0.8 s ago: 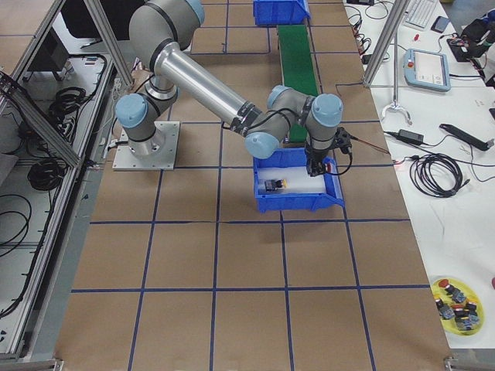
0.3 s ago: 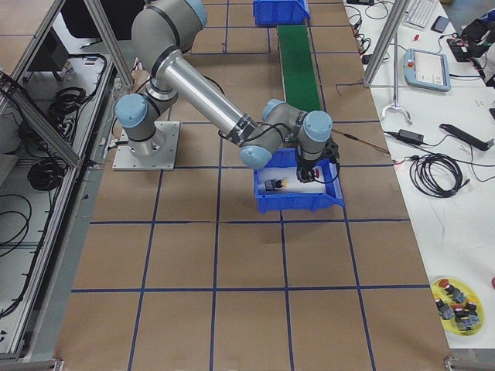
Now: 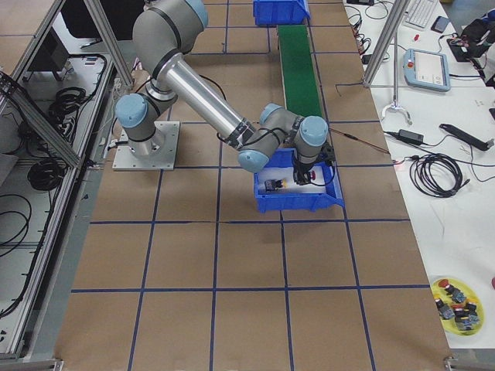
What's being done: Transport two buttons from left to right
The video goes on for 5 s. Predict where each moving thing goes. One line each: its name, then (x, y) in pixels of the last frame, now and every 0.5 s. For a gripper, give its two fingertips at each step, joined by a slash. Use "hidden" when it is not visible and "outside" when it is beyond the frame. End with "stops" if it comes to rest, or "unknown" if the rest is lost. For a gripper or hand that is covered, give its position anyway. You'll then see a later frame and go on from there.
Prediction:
robot's right gripper: (296, 174)/(299, 183) (295, 177)/(297, 185) (293, 170)/(299, 189) (300, 163)/(307, 183) (297, 136)/(304, 157) (286, 84)/(287, 103) (270, 51)/(272, 69) (267, 44)/(265, 61) stops

